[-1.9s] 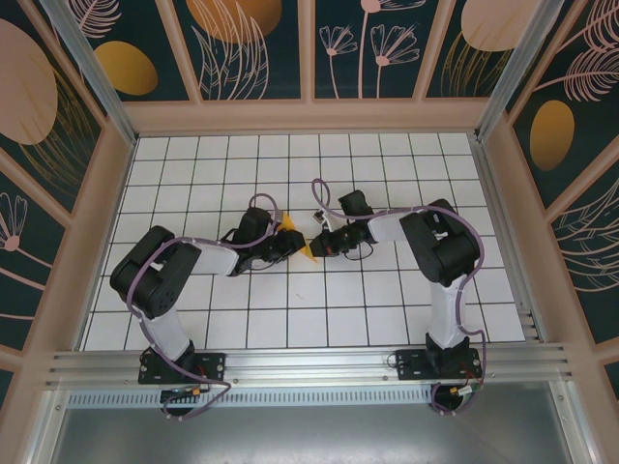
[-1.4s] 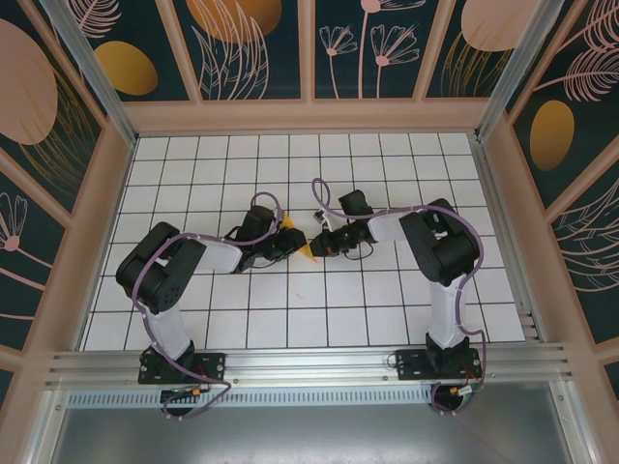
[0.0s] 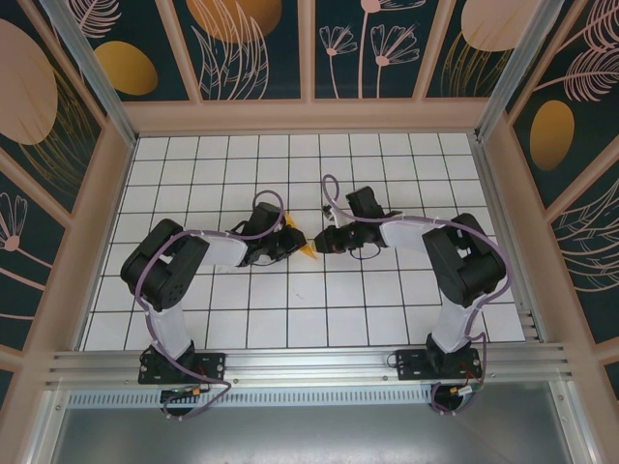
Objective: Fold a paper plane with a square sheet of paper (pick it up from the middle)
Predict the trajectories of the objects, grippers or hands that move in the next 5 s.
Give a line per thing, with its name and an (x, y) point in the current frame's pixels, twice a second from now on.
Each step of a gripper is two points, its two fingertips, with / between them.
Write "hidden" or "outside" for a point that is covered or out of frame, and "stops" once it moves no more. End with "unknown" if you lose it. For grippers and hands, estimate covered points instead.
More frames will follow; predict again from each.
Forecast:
robot's left gripper: (300, 245)/(304, 242) (300, 245)/(301, 244) (300, 245)/(301, 244) (300, 245)/(301, 244) (299, 245)/(301, 244) (299, 244)/(301, 243) (286, 230)/(290, 227) (284, 226)/(289, 223) (273, 220)/(279, 217) (252, 210)/(259, 207) (285, 231)/(288, 230)
robot's right gripper: (313, 248)/(314, 248) (306, 253)/(306, 253) (309, 256)/(309, 256) (320, 265)/(320, 265) (307, 245)/(307, 245) (309, 251)/(309, 251) stops

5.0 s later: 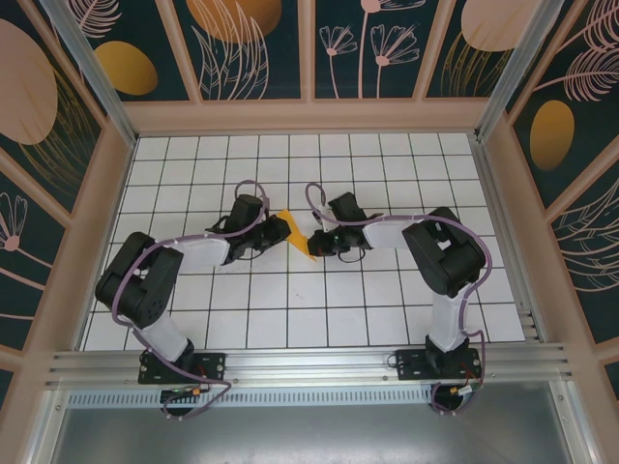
robot's left gripper: (285, 232)/(288, 230) (296, 238)/(298, 237) (293, 239)/(296, 238) (286, 230)/(289, 228) (273, 217)/(276, 215) (246, 210)/(253, 206) (240, 209)/(253, 201) (280, 223)/(295, 216) (278, 228)/(297, 223) (275, 232)/(286, 229) (287, 223)/(287, 223)
robot's right gripper: (310, 251)/(310, 251) (310, 251)/(310, 251) (311, 251)/(311, 251) (310, 251)/(310, 251) (310, 250)/(310, 250) (310, 248)/(310, 248) (319, 210)/(332, 210) (358, 211)/(381, 214) stops

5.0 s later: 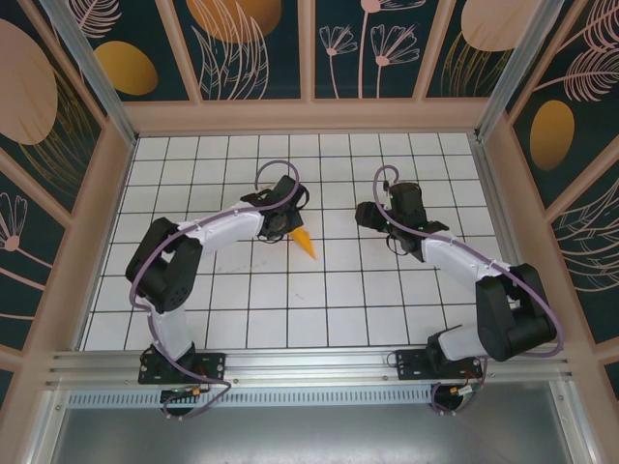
orange folded paper plane: (293, 227) (334, 218) (343, 235) (339, 237) (339, 237) (339, 238) (339, 239) (339, 239) (337, 238) (339, 227) (342, 208)
robot's left gripper: (286, 223)/(286, 223) (321, 211)/(321, 211) (330, 227)/(330, 227) (326, 230)/(326, 230) (327, 229)/(327, 229) (327, 231)/(327, 231) (326, 233)/(326, 233) (325, 234)/(325, 234) (324, 234)/(324, 234) (292, 208)/(304, 202) (245, 216)/(272, 205)
robot's right gripper: (361, 210)/(382, 214) (355, 215)/(373, 219) (347, 232)/(362, 237) (339, 238)/(350, 242) (335, 240)/(348, 244) (332, 245)/(346, 249) (328, 247)/(346, 251) (336, 245)/(345, 248) (339, 245)/(342, 247) (341, 229)/(341, 229) (349, 201)/(350, 201)

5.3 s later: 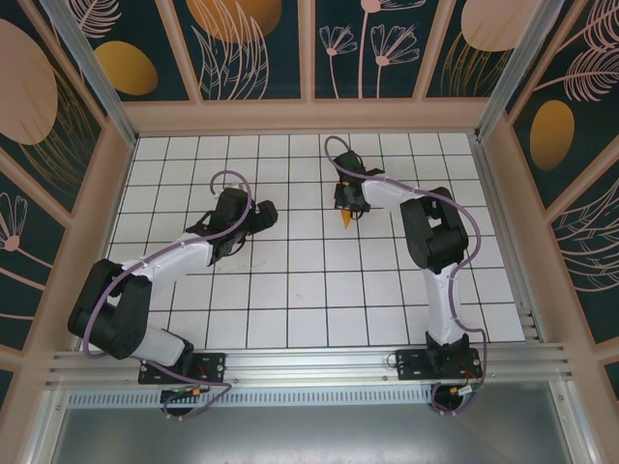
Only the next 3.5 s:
robot's left gripper: (241, 221)/(269, 210) (240, 222)/(268, 211) (238, 223)/(266, 212) (219, 205)/(251, 193) (163, 223)/(196, 206) (146, 228)/(180, 214) (158, 216)/(193, 208) (161, 215)/(195, 207)
robot's right gripper: (347, 203)/(350, 204) (345, 200)/(346, 200) (339, 195)/(348, 196) (359, 147)/(386, 155) (441, 185)/(471, 205) (440, 210)/(471, 226) (425, 204)/(458, 213) (419, 206)/(452, 211)

